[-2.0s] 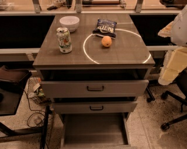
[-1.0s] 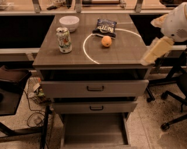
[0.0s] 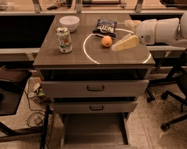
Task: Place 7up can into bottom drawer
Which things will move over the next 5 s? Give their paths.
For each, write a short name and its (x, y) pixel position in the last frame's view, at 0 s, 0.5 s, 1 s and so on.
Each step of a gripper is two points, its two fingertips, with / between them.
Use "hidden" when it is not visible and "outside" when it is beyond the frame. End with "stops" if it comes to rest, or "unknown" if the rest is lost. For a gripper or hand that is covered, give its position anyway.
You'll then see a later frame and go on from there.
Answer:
7up can: (64, 40) (64, 40) (64, 40) (64, 40) (64, 40) (64, 40) (64, 40) (64, 41) (62, 42) (61, 42) (60, 43)
gripper with yellowish fingers: (113, 48)/(125, 22) (109, 48)/(122, 22) (99, 47)/(110, 22) (84, 43)/(94, 17) (74, 41)/(85, 16) (67, 41)/(79, 18) (61, 45)/(73, 24) (59, 47)/(69, 28) (56, 43)/(63, 34) (55, 44)/(61, 34) (54, 45)/(60, 35)

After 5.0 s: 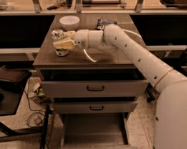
7up can: (60, 43) (61, 42) (67, 38) (79, 48) (95, 71) (109, 93) (116, 108) (115, 109) (113, 113) (109, 126) (107, 132)
gripper with yellowish fingers: (54, 45)/(60, 35) (56, 44)/(62, 34) (61, 42)/(67, 29) (74, 53)/(80, 37) (90, 77)/(95, 60) (104, 99)/(108, 83) (111, 113)/(115, 100) (110, 113)/(114, 100) (108, 118)/(111, 106) (105, 130)/(108, 119) (103, 136)/(105, 125)

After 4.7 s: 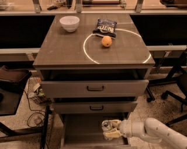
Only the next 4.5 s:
7up can: (108, 130) (106, 133) (102, 133) (96, 131) (93, 129) (91, 130) (89, 130) (88, 130) stops
gripper with yellowish fingers: (103, 134)/(106, 123) (102, 137)/(105, 126) (98, 137)/(101, 126) (93, 135)/(96, 125) (90, 133)/(92, 124) (88, 133)/(91, 124) (86, 133)/(89, 124) (84, 133)/(88, 123) (84, 133)/(88, 123) (83, 133)/(88, 122)

